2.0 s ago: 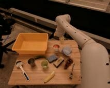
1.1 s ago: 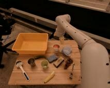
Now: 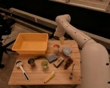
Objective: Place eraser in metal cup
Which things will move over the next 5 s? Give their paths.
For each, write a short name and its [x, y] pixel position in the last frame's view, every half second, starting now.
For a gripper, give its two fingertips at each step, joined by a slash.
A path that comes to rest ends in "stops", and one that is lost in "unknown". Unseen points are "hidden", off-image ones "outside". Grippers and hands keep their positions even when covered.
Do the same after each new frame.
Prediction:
wooden board eraser: [59, 62] [59, 62] [59, 62] [59, 62] [59, 62] [59, 62] [59, 62] [59, 62] [58, 63] [58, 63] [58, 59]
robot's right gripper: [61, 43]/[54, 36] [62, 45]/[54, 38] [65, 53]/[57, 45] [66, 58]/[56, 51] [65, 61]/[55, 54] [64, 60]/[55, 54] [64, 61]/[56, 55] [66, 61]/[58, 55] [63, 60]/[60, 57] [61, 58]/[61, 58] [62, 54]/[61, 54]

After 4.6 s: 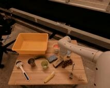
wooden board eraser: [58, 62] [58, 58] [55, 54] [47, 54] [42, 57] [42, 57] [38, 56] [35, 55] [33, 55] [32, 58] [31, 58]
robot's right gripper: [61, 58]/[61, 57] [61, 53]/[61, 53] [57, 49]/[56, 48] [49, 49]/[49, 48] [43, 51]/[42, 51] [43, 51]/[42, 51] [38, 51]/[38, 51] [35, 49]/[35, 49] [33, 49]/[33, 49] [33, 52]/[32, 52] [31, 52]/[30, 52]

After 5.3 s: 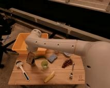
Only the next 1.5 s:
robot's right gripper: [31, 52]/[30, 52] [33, 51]/[32, 51] [37, 53]/[28, 51] [39, 54]/[26, 50]

